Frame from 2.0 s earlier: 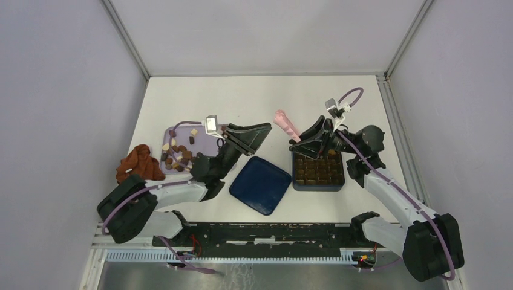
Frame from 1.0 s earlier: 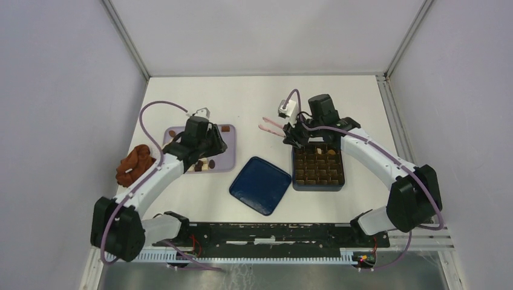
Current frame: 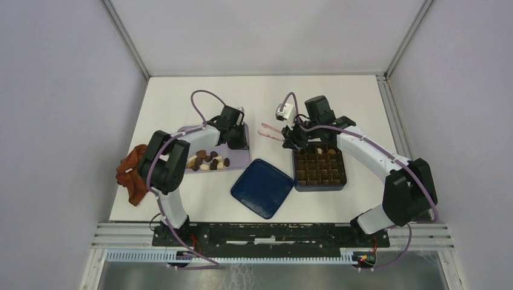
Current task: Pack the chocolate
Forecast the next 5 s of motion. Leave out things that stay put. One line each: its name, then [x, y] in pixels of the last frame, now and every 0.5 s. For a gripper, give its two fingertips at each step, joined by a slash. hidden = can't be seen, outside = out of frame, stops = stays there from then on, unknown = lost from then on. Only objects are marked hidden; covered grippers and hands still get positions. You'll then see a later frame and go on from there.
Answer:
pink-tipped tongs: [281, 136] [289, 134] [278, 128] [271, 125] [268, 125] [265, 129] [260, 132] [256, 133] [254, 134] stops
lavender tray: [213, 148] [225, 146] stops
brown square chocolate: hidden hidden [248, 123] [248, 123] [248, 123] [246, 125] [242, 128] [237, 130] [236, 131] stops
dark oval chocolate: [227, 162] [240, 159] stops
robot's left gripper: [248, 148]/[249, 148] [260, 141]/[261, 141] [231, 104]/[247, 106] [204, 126]/[224, 131] stops
robot's right gripper: [283, 145]/[286, 139] [290, 143]/[292, 138] [280, 135]/[283, 130] [271, 133]/[274, 127] [270, 133]/[273, 128] [268, 137]/[270, 132] [264, 139]/[266, 133] [259, 140]/[261, 134] [260, 140]/[261, 135] stops

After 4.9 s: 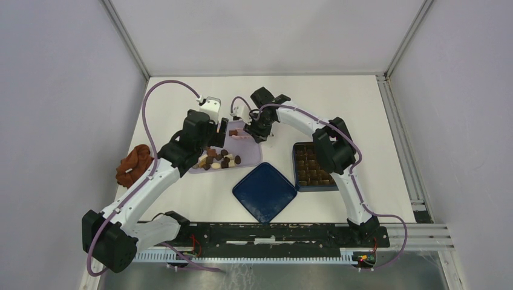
pink-tipped tongs: [252, 135] [250, 136] [248, 136] [248, 136] [246, 137] [247, 136] [271, 135] [303, 134] [332, 133] [344, 136] [345, 137]
brown square chocolate: [233, 132] [232, 133] [231, 134] [230, 134] [229, 135] [228, 134] [252, 129] [283, 124] [311, 120] [323, 123] [323, 124]
robot's left gripper: [201, 127]/[222, 132] [199, 127]/[220, 132] [196, 127]/[217, 131] [196, 126]/[217, 131] [196, 126]/[217, 131] [196, 127]/[217, 131] [192, 126]/[214, 130] [225, 131]/[243, 133] [281, 162]/[294, 160] [292, 164]/[299, 163] [294, 159]/[294, 159]
robot's right gripper: [257, 142]/[258, 136] [254, 141]/[255, 136] [253, 140]/[254, 134] [253, 144]/[254, 137] [251, 143]/[252, 139] [252, 143]/[253, 139] [272, 136]/[273, 132] [316, 144]/[318, 140] [335, 142]/[337, 138] [344, 146]/[346, 143] [344, 148]/[347, 144]

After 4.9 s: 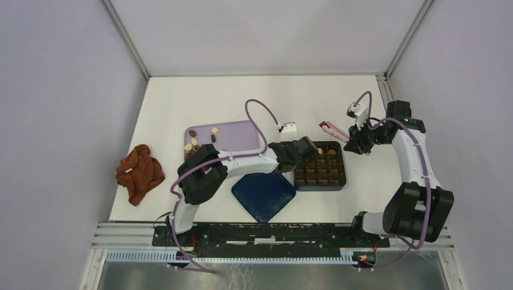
pink-tipped tongs: [345, 137] [347, 137] [348, 133] [347, 133] [343, 138] [333, 145] [328, 148] [323, 151] [322, 147] [320, 140] [279, 150]
blue compartmented chocolate box: [319, 166] [316, 155] [316, 150] stops
brown square chocolate: [323, 124] [325, 124] [326, 119] [325, 119] [321, 125] [312, 136] [308, 139] [303, 142] stops
robot's left gripper: [293, 160]/[296, 159] [292, 148]/[292, 148] [289, 140]/[289, 140] [295, 141]/[295, 141] [294, 145]/[300, 144] [272, 138]/[293, 141] [225, 135]/[248, 144] [207, 143]/[231, 151] [204, 142]/[228, 149] [203, 142]/[227, 148] [189, 138]/[214, 141]
robot's right gripper: [344, 147]/[347, 144] [346, 148]/[349, 145] [349, 140]/[352, 136] [348, 143]/[350, 139] [344, 150]/[346, 147] [331, 157]/[333, 153] [325, 160]/[327, 157] [324, 160]/[326, 157] [323, 161]/[326, 156] [320, 149]/[322, 145] [282, 155]/[282, 150]

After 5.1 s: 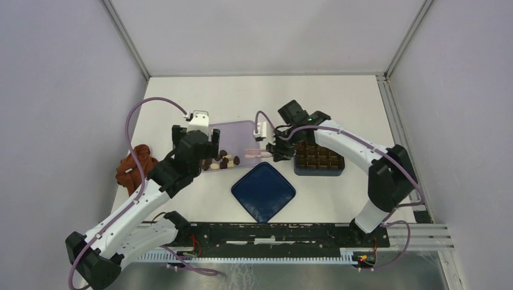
pink-tipped tongs: [268, 153] [259, 155] [257, 157] [254, 158] [253, 158] [254, 155] [263, 147] [286, 139] [318, 137] [331, 145] [336, 149]
dark oval chocolate: [236, 160] [236, 160] [236, 160] [235, 158] [234, 157] [235, 155] [243, 146] [266, 133] [297, 126] [310, 134] [317, 137]
robot's right gripper: [275, 159]/[275, 154] [265, 160]/[265, 154] [263, 161]/[263, 155] [260, 162]/[260, 156] [259, 161]/[259, 155] [261, 161]/[261, 155] [267, 154]/[267, 148] [288, 148]/[289, 142] [321, 145]/[324, 140] [338, 155]/[341, 150] [337, 160]/[340, 155]

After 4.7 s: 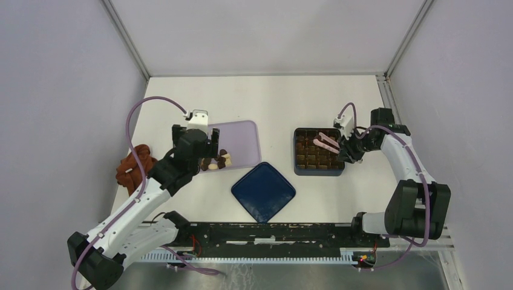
robot's left gripper: [186, 139]/[211, 141] [220, 138]/[241, 141] [276, 153]/[286, 154] [291, 149]/[298, 149] [295, 152]/[298, 152] [294, 150]/[294, 150] [292, 142]/[292, 142] [291, 145]/[291, 145] [290, 148]/[296, 148] [283, 146]/[295, 147] [264, 146]/[281, 148]

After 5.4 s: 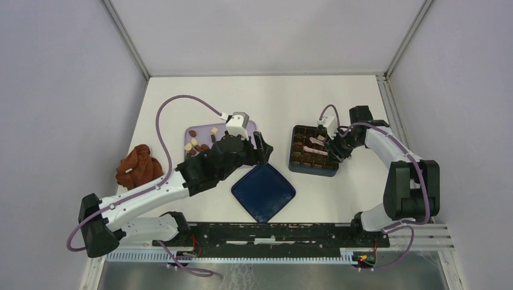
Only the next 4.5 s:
pink-tipped tongs: [328, 151] [327, 151] [327, 151] [328, 150] [327, 150] [321, 143] [306, 131] [297, 129] [294, 133] [294, 139]
robot's left gripper: [254, 145]/[272, 147] [238, 136]/[257, 137] [241, 150]/[258, 152] [247, 157]/[261, 159] [251, 157]/[262, 160] [258, 155]/[266, 160] [269, 144]/[272, 152] [288, 123]/[291, 128] [296, 121]/[296, 121] [299, 131]/[299, 131]
robot's right gripper: [329, 160]/[333, 153] [329, 158]/[333, 152] [326, 158]/[332, 149] [325, 148]/[330, 142] [327, 147]/[328, 146] [329, 142]/[329, 142] [303, 126]/[303, 126] [292, 126]/[292, 126] [290, 131]/[290, 131] [290, 136]/[290, 136]

